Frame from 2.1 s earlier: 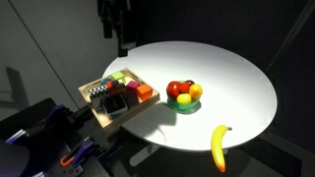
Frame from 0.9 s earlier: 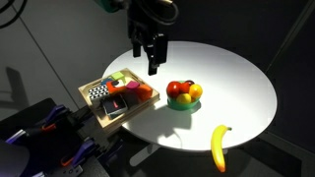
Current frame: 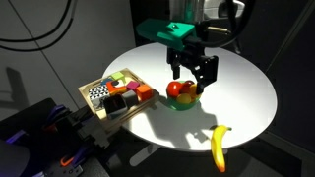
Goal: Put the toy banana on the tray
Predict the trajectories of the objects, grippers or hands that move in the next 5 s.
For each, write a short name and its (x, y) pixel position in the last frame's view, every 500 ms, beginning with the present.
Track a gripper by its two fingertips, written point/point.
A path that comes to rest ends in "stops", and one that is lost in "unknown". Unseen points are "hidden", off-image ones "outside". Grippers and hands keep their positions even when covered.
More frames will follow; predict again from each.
yellow toy banana: (218, 147) (218, 147) (218, 147) (218, 147) (218, 147) (218, 147) (218, 147) (218, 147) (218, 147) (222, 149) (232, 145)
gripper: (198, 94)/(177, 80) (222, 105)/(194, 93) (235, 115)/(204, 103) (236, 120)/(205, 107) (235, 120)/(205, 108) (233, 129)/(204, 116) (233, 137)/(205, 124) (232, 145)/(206, 132) (232, 149)/(208, 137) (227, 148)/(216, 142) (239, 144)/(227, 139)

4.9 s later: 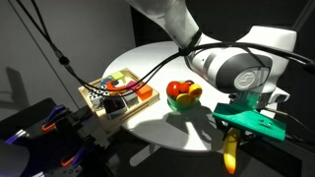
yellow toy banana: (231, 147) (235, 136) (222, 125) (198, 113) (173, 100) (166, 98) (164, 98) (153, 96) (139, 94) (134, 91) (133, 91)
gripper: (237, 145)/(225, 139) (241, 135)/(228, 129) (230, 125)/(217, 119) (201, 114)/(191, 108) (177, 103)/(170, 96) (173, 101)/(167, 95) (172, 101)/(166, 95) (158, 97)/(152, 92) (145, 95)/(138, 92) (138, 91)/(131, 89) (136, 90)/(128, 91)

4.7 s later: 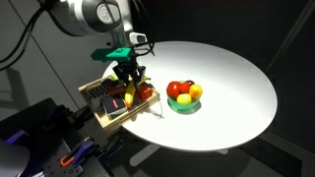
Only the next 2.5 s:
yellow toy banana: (132, 89) (133, 92) (134, 95) stops
gripper: (137, 90)/(130, 89) (137, 90)/(126, 91) (137, 87)/(118, 88) (128, 84)/(109, 82) (115, 80)/(98, 75) (114, 69)/(97, 64)

